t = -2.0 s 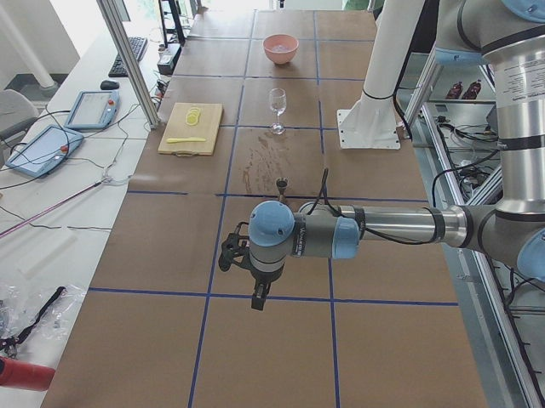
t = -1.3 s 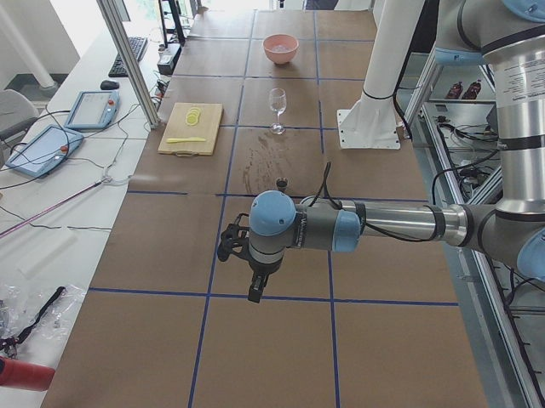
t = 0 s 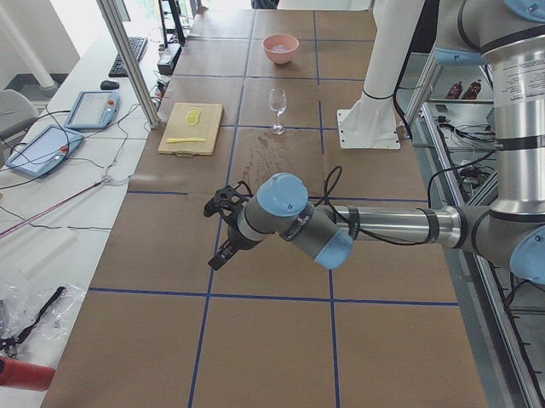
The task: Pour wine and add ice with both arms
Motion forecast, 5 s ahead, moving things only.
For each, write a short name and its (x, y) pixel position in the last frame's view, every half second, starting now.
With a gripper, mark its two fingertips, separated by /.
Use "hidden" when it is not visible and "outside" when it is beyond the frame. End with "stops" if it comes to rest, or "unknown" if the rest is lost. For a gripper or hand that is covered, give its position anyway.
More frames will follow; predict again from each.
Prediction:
robot's left gripper: (214, 263)/(236, 240) (212, 242)/(234, 221) (223, 199)/(243, 180) (237, 179)/(251, 159) (254, 175)/(263, 157) (271, 182)/(277, 164) (277, 190)/(282, 173) (279, 195)/(283, 178) (279, 201)/(283, 184) (278, 199)/(281, 187) (277, 197)/(279, 189)

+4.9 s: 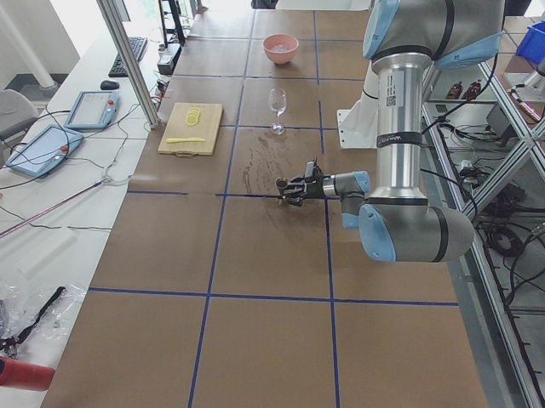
steel jigger: (282, 191) (281, 191) (281, 191) (281, 182) (280, 170) (279, 157) (278, 141) (276, 128) (274, 114) (273, 107) (272, 104)
robot's left gripper: (277, 197)/(279, 189) (277, 197)/(279, 189) (277, 196)/(279, 190) (277, 193)/(278, 189) (277, 181)/(279, 177) (274, 160)/(276, 157) (272, 144)/(275, 141) (269, 127)/(272, 125) (269, 114)/(271, 112) (268, 107)/(271, 106) (267, 105)/(269, 106)

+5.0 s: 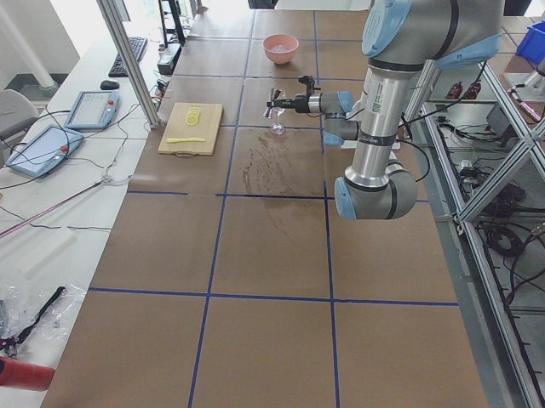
steel jigger: (272, 104) (271, 99) (270, 95) (270, 94) (270, 93) (271, 90) (272, 88) (269, 87) (265, 88) (269, 111) (274, 135)
robot's left gripper: (267, 105)/(269, 106) (266, 98)/(268, 100) (265, 96)/(267, 99) (265, 95)/(266, 99) (265, 93)/(266, 97) (266, 90)/(266, 94) (265, 86)/(266, 91) (263, 82)/(263, 87) (261, 88)/(262, 92) (263, 107)/(265, 111) (270, 135)/(272, 137)

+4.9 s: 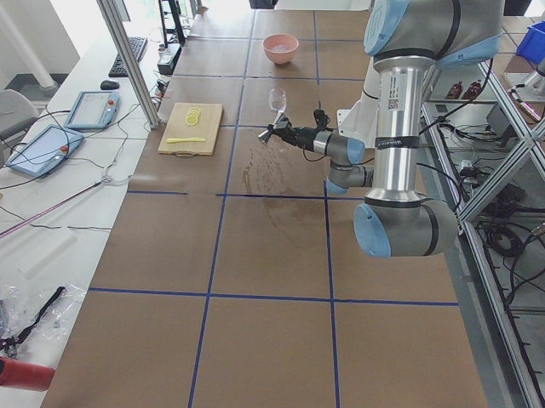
steel jigger: (272, 129) (281, 152) (284, 163) (282, 174) (280, 185) (279, 188) stops
robot's left gripper: (268, 127)/(270, 130) (276, 153)/(279, 154) (278, 164)/(282, 163) (278, 179)/(281, 176) (279, 190)/(281, 186) (275, 195)/(278, 191) stops

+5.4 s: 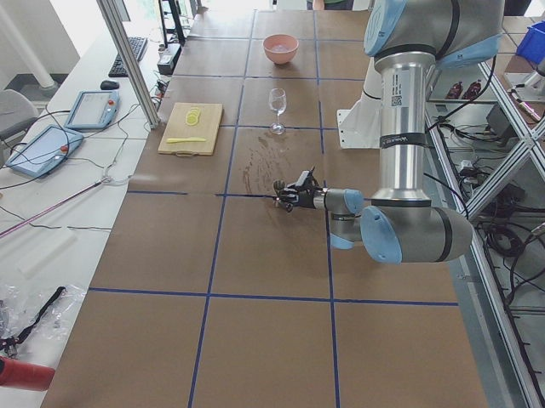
robot's left gripper: (273, 197)/(276, 192) (272, 200)/(281, 185) (268, 195)/(277, 178) (255, 186)/(266, 169) (228, 189)/(243, 174) (191, 209)/(210, 195) (178, 261)/(199, 241) (215, 311)/(227, 283) (249, 306)/(256, 275) (250, 298)/(257, 268) (245, 294)/(253, 263)
robot's right gripper: (275, 7)/(273, 1) (275, 7)/(273, 1) (275, 7)/(272, 1) (275, 6)/(272, 0) (275, 6)/(272, 0) (275, 6)/(272, 0) (275, 7)/(272, 1) (275, 7)/(272, 1) (275, 6)/(272, 0) (274, 10)/(272, 4) (277, 27)/(275, 21)

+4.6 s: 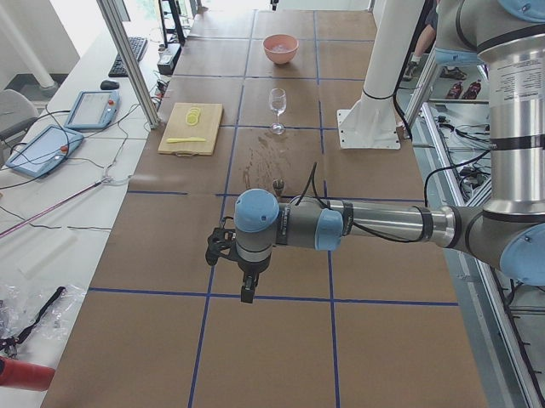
clear ice cube: (282, 48) (282, 48) (282, 48) (282, 48) (282, 48) (282, 48) (282, 48) (282, 46) (273, 42) (268, 47) (272, 64)
robot's left gripper: (249, 297)/(256, 267) (245, 293)/(253, 263) (243, 292)/(252, 262) stops
robot's right gripper: (275, 12)/(273, 7) (278, 30)/(275, 24) (281, 44)/(278, 36) (283, 49)/(279, 43) (283, 51)/(279, 45) (283, 51)/(280, 46) (283, 51)/(280, 47) (282, 50)/(281, 47) (276, 45)/(274, 42) (264, 42)/(263, 40) (270, 57)/(269, 54)

